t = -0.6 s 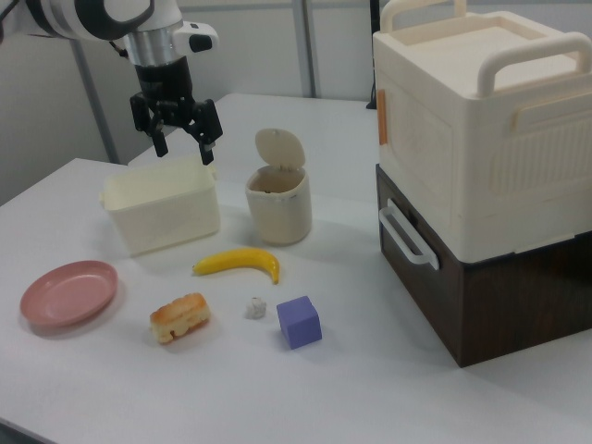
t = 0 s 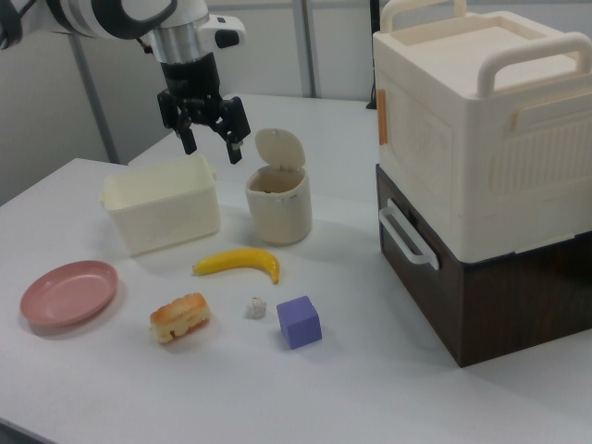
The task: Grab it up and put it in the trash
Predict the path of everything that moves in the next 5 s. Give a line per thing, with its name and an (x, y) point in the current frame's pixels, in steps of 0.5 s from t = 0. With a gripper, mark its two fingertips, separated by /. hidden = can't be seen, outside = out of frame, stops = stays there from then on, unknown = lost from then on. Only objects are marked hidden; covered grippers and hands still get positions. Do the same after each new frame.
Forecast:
crumpled white paper ball: (255, 308) (255, 308) (255, 308) (255, 308) (255, 308) (255, 308) (255, 308) (255, 301) (256, 286) (256, 270) (265, 220)
gripper: (238, 161)/(196, 153) (235, 160)/(194, 153) (235, 162)/(193, 154) (221, 190)/(180, 181) (225, 230)/(186, 219) (245, 263)/(209, 252) (264, 288)/(231, 281) (266, 302)/(240, 298) (262, 309)/(245, 307) (265, 286)/(253, 285) (280, 187)/(269, 186)

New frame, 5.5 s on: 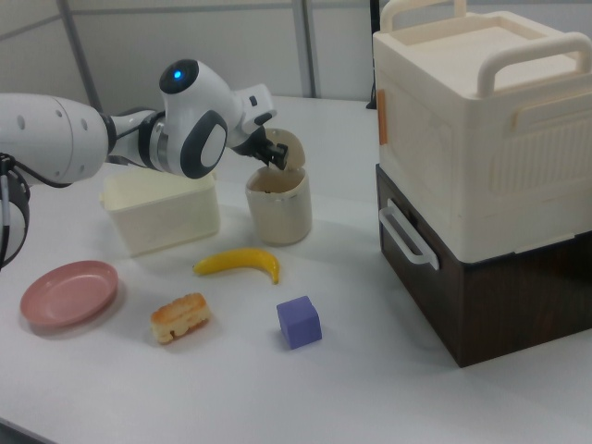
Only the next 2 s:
gripper: (285, 166)/(273, 163) (277, 160)/(245, 148) (217, 174)/(184, 161) (203, 174)/(170, 161) (203, 177)/(167, 166)

